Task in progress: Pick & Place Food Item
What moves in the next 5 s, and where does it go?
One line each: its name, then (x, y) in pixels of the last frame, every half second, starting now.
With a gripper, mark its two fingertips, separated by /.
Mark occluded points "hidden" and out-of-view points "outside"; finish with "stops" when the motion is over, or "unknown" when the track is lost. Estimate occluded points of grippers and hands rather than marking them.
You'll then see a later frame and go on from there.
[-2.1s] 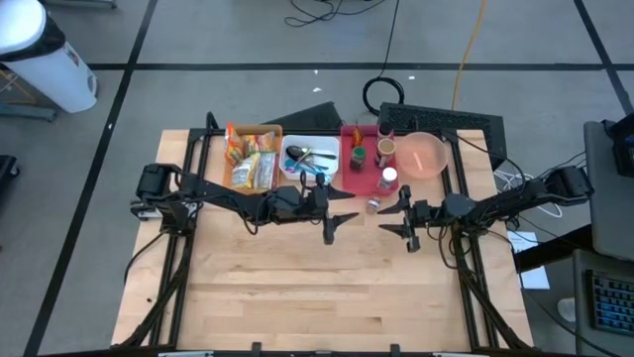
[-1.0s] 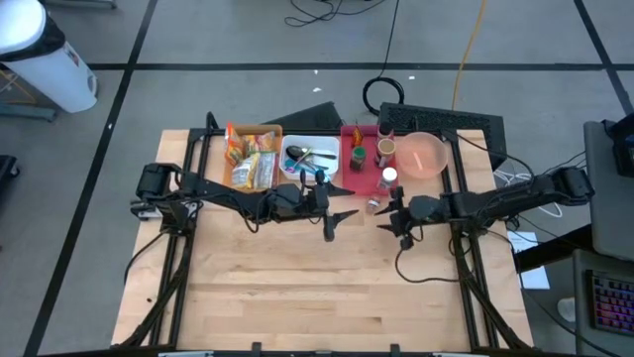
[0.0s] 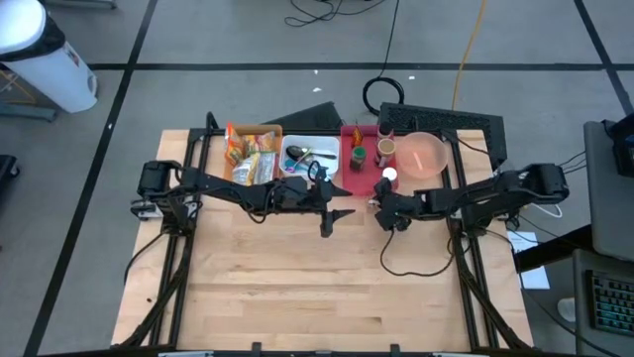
small glass spice jar: (372, 205) (367, 211) (362, 216) (357, 221) (357, 221) (356, 221) (353, 223) (349, 228) (346, 232) (343, 230) (337, 232)
robot's left gripper: (352, 195)/(354, 211) (351, 196)/(353, 212) (350, 196)/(353, 212) (350, 196)/(353, 211) (350, 194)/(352, 210) (350, 194)/(352, 210) (344, 199)/(347, 214) (329, 206)/(333, 220) (333, 220)/(337, 233) (335, 226)/(338, 239) (334, 228)/(339, 241)
robot's right gripper: (379, 205)/(375, 198) (373, 224)/(369, 217) (369, 224)/(366, 216) (370, 218)/(367, 209) (365, 220)/(362, 211) (367, 216)/(364, 208) (361, 230)/(358, 221) (356, 232)/(353, 222) (356, 232)/(354, 222) (355, 231)/(353, 222) (350, 230)/(348, 221)

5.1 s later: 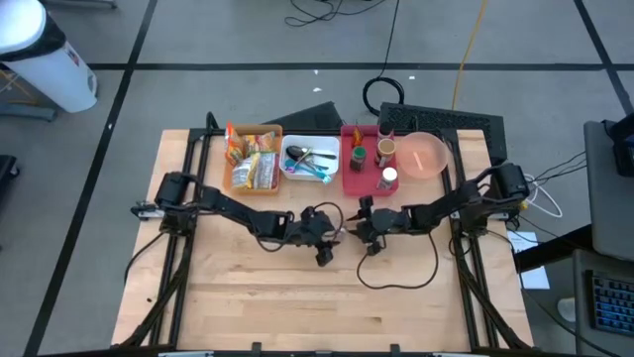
small glass spice jar: (336, 233) (331, 233) (330, 233) (330, 230) (330, 224) (333, 223) (338, 227) (342, 230) (347, 234) (353, 239) (358, 242)
robot's left gripper: (333, 229)/(339, 242) (331, 228)/(338, 241) (329, 230)/(335, 243) (328, 224)/(335, 237) (322, 206)/(329, 218) (320, 197)/(328, 208) (325, 202)/(333, 213) (331, 207)/(337, 219) (334, 211)/(339, 224) stops
robot's right gripper: (348, 230)/(346, 221) (343, 229)/(343, 219) (343, 231)/(343, 221) (343, 230)/(343, 220) (342, 231)/(342, 222) (343, 231)/(342, 222) (345, 229)/(343, 221) (346, 236)/(344, 228) (351, 240)/(348, 231) (353, 249)/(348, 237) (363, 250)/(356, 236)

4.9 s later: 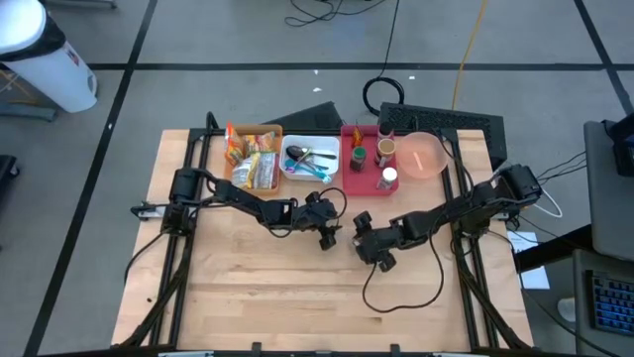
robot's left gripper: (336, 213)/(341, 227) (336, 213)/(341, 226) (337, 214)/(342, 227) (337, 214)/(342, 228) (327, 208)/(332, 222) (325, 210)/(331, 224) (342, 224)/(344, 240) (351, 225)/(353, 241) (352, 229)/(352, 246) (354, 228)/(355, 244) (357, 225)/(358, 241)
robot's right gripper: (361, 252)/(354, 238) (362, 246)/(355, 233) (360, 249)/(354, 237) (358, 247)/(353, 236) (351, 240)/(347, 229) (353, 234)/(352, 221) (361, 243)/(360, 231) (354, 245)/(352, 233) stops

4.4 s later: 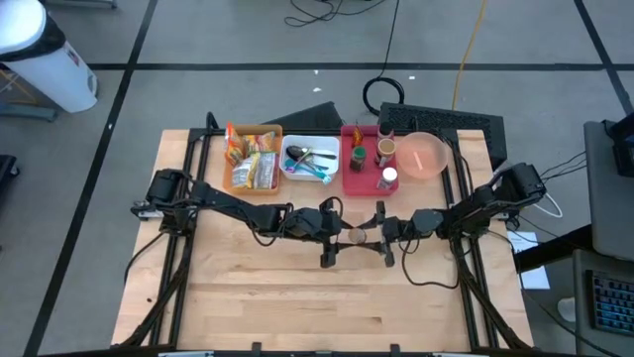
robot's left gripper: (353, 228)/(354, 244) (356, 225)/(358, 242) (363, 224)/(364, 241) (356, 216)/(358, 234) (340, 221)/(341, 230) (346, 230)/(347, 237) (347, 231)/(348, 237) (348, 233)/(348, 240) (352, 231)/(353, 238) (347, 227)/(347, 234) (346, 230)/(347, 237)

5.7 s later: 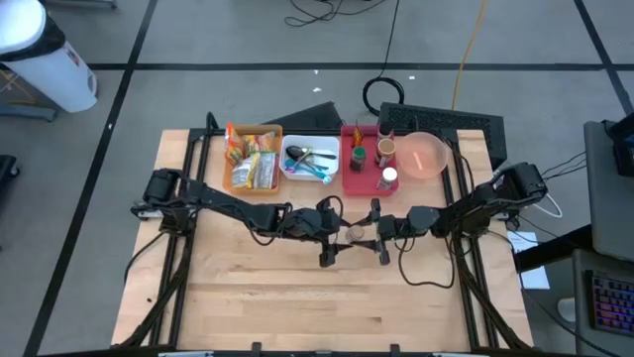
robot's left gripper: (349, 225)/(351, 245) (357, 225)/(359, 245) (359, 224)/(360, 242) (360, 224)/(361, 240) stops
robot's right gripper: (349, 240)/(347, 227) (349, 241)/(348, 228) (350, 242)/(348, 228) (351, 242)/(348, 229) (351, 243)/(348, 228) (351, 243)/(348, 228) (351, 245)/(348, 226) (350, 242)/(348, 224) (349, 235)/(347, 217) stops

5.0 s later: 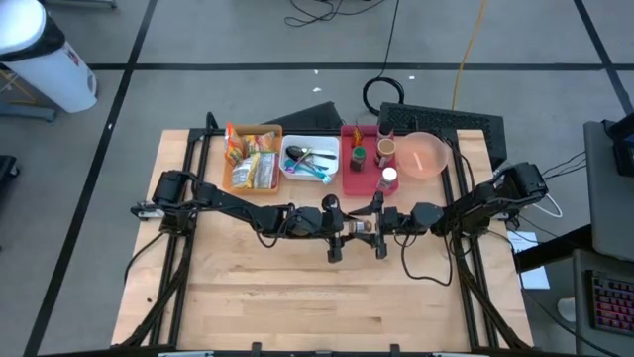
robot's right gripper: (348, 230)/(348, 212) (348, 230)/(348, 212) (348, 231)/(348, 213) (350, 232)/(349, 213) (353, 230)/(351, 211) (361, 227)/(360, 207) (379, 250)/(373, 229) (375, 240)/(376, 222) (366, 233)/(369, 218) (361, 220)/(364, 206) (361, 219)/(364, 207)

